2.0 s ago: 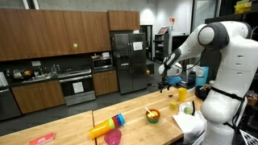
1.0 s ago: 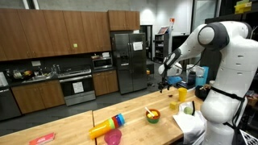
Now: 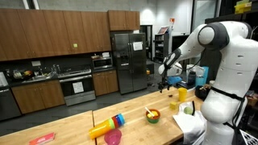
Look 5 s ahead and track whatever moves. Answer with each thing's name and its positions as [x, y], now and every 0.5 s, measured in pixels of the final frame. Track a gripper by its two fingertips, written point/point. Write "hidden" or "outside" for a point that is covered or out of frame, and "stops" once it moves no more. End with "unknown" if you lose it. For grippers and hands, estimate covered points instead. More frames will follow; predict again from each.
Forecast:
gripper: [168, 90]/[161, 93] [168, 90]/[161, 93] [168, 90]/[161, 93] [168, 91]/[164, 96] [172, 92]/[170, 97] [181, 98]/[178, 102] [181, 98]/[177, 102] [183, 99]/[179, 104] [186, 104]/[183, 109] [188, 108]/[184, 113] [188, 108]/[184, 113]

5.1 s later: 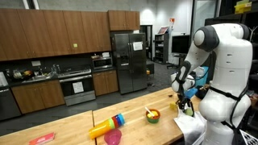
light green ball: [189, 112] [189, 112] [189, 112] [189, 111] [189, 105] [191, 94] [194, 90] [197, 86] [194, 87] [195, 85] [196, 83]
gripper: [189, 107]/[185, 113] [193, 108]/[188, 113] [193, 110]/[188, 114] [192, 110]/[189, 114] [192, 104]/[188, 108] [193, 91]/[189, 95] [201, 84]/[195, 88] [200, 85]/[195, 88] [198, 87]/[193, 90] [199, 85]/[194, 87] [200, 82]/[196, 85]

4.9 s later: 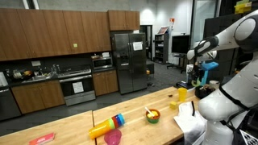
light green ball: [196, 83] [196, 83] [196, 83] [195, 80] [192, 78] [189, 79] [187, 81] [184, 84] [183, 86] [182, 87] hidden
gripper: [200, 82]/[196, 84] [200, 83]/[196, 85] [200, 83]/[195, 85] [199, 80]/[194, 82] [195, 77]/[191, 79] [193, 76]/[190, 78] [189, 79]/[185, 81] [187, 83]/[183, 84] [186, 85]/[183, 87] stops

